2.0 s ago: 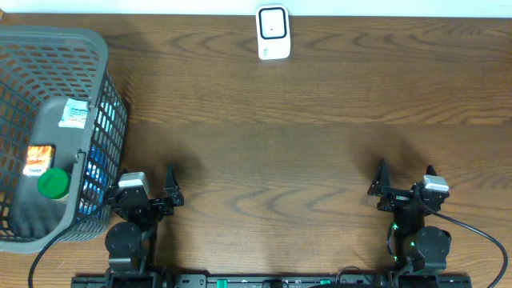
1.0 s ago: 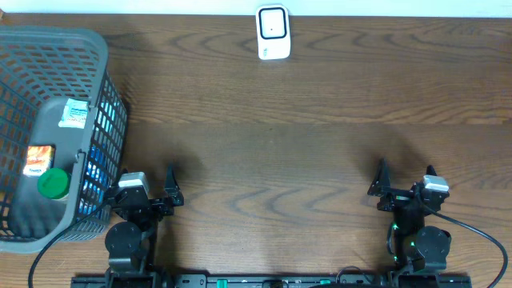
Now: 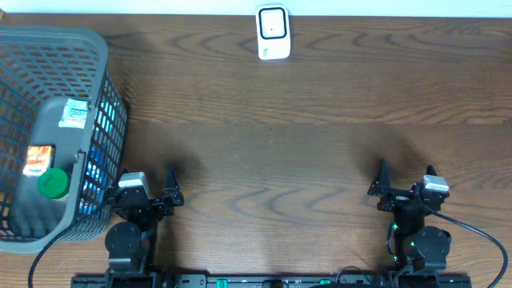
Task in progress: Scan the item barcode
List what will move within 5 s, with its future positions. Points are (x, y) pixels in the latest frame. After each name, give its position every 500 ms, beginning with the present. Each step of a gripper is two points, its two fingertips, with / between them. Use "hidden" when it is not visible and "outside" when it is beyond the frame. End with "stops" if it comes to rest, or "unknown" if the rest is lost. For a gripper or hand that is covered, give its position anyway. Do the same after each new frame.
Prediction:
robot's left gripper: (126, 171)/(167, 166) (126, 171)/(167, 166) (126, 171)/(167, 166) (126, 171)/(167, 166) (126, 170)/(168, 165) (142, 165)/(183, 165) (123, 146)/(171, 144) (35, 137)/(95, 113) outside/(6, 122) (22, 191)/(35, 147) (51, 209)/(58, 170)

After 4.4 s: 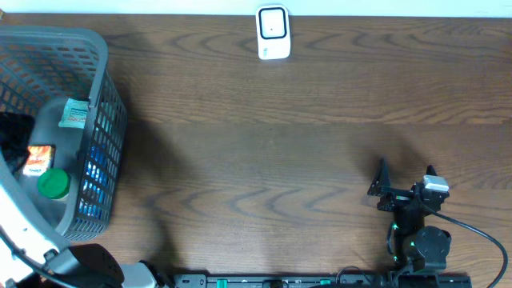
robot's left gripper: (11, 187)/(25, 141) (51, 210)/(59, 170) (48, 206)/(57, 166) (35, 199)/(44, 157) (60, 197)/(70, 161) (67, 198)/(77, 171) outside (26, 191)/(42, 149) (41, 192)/(56, 154) (56, 200)/(71, 164) (63, 195)/(73, 173)

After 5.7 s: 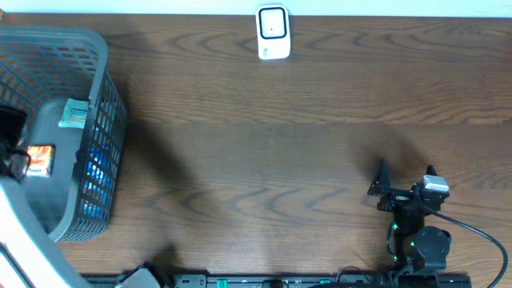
white jar with green lid: hidden (228, 109) (242, 119) (255, 132) (253, 136) stops
robot's left gripper: (2, 144)/(12, 112) (166, 94)/(192, 80) (235, 123)/(259, 128) (247, 127)/(270, 132) (234, 122)/(270, 132) (47, 80)/(99, 58) (40, 127)/(64, 90) (71, 131)/(88, 98) (80, 133)/(95, 101) (87, 120)/(88, 118) (6, 107)/(8, 104)

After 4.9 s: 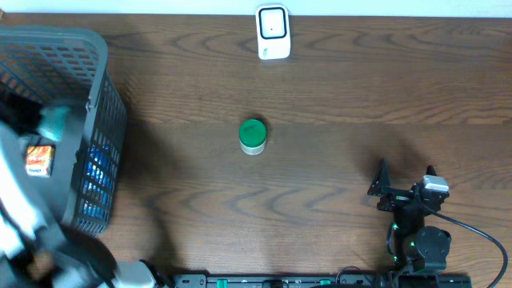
light teal packet: (51, 121) (169, 67) (277, 115) (291, 134) stops
blue Oreo pack: (96, 162) hidden (96, 162) (96, 162) (96, 162) (98, 164) (102, 166) (106, 169) (109, 171) (108, 175) (105, 177)
grey plastic basket: (54, 138) (54, 138) (54, 138) (54, 138) (54, 138) (56, 137) (60, 137) (64, 137) stops
robot's left gripper: (28, 121)/(29, 118) (167, 63)/(170, 62) (292, 110)/(295, 110) (275, 124)/(311, 127) (132, 51)/(185, 37) (32, 157)/(66, 119) (60, 179)/(97, 157) (72, 185)/(109, 166) (96, 179)/(112, 170) (88, 186)/(117, 169) (111, 173)/(113, 171)

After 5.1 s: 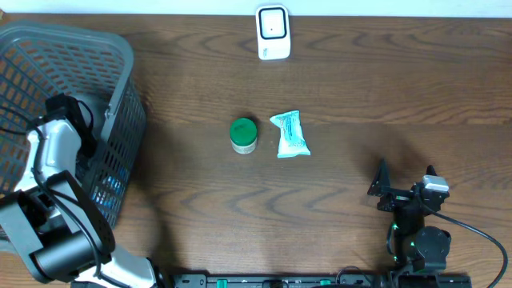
blue Oreo pack: (105, 178) (69, 168) (38, 112) (203, 69) (336, 133) (325, 144) stops
robot's left gripper: (110, 175)/(112, 173) (68, 159)/(69, 157) (42, 112)/(44, 111) (199, 66)/(201, 66) (342, 129)/(343, 129) (323, 125)/(351, 131) (124, 44)/(180, 41) (14, 127)/(51, 92) (43, 158)/(66, 125) (58, 166)/(65, 130) (43, 169)/(57, 134)

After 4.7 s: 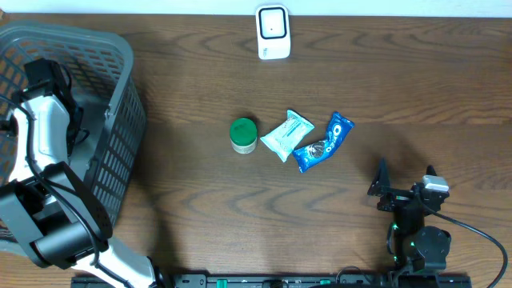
small orange packet: hidden (54, 156) hidden hidden hidden hidden (75, 70) hidden hidden hidden hidden
robot's left gripper: (54, 164)/(64, 129) (38, 166)/(52, 131) (48, 169)/(63, 135) (53, 176)/(66, 142) (51, 175)/(59, 154) (11, 150)/(18, 126) (55, 92)/(69, 73) (226, 92)/(246, 85) (288, 139)/(309, 139) (276, 171)/(297, 172) (275, 161)/(314, 166)

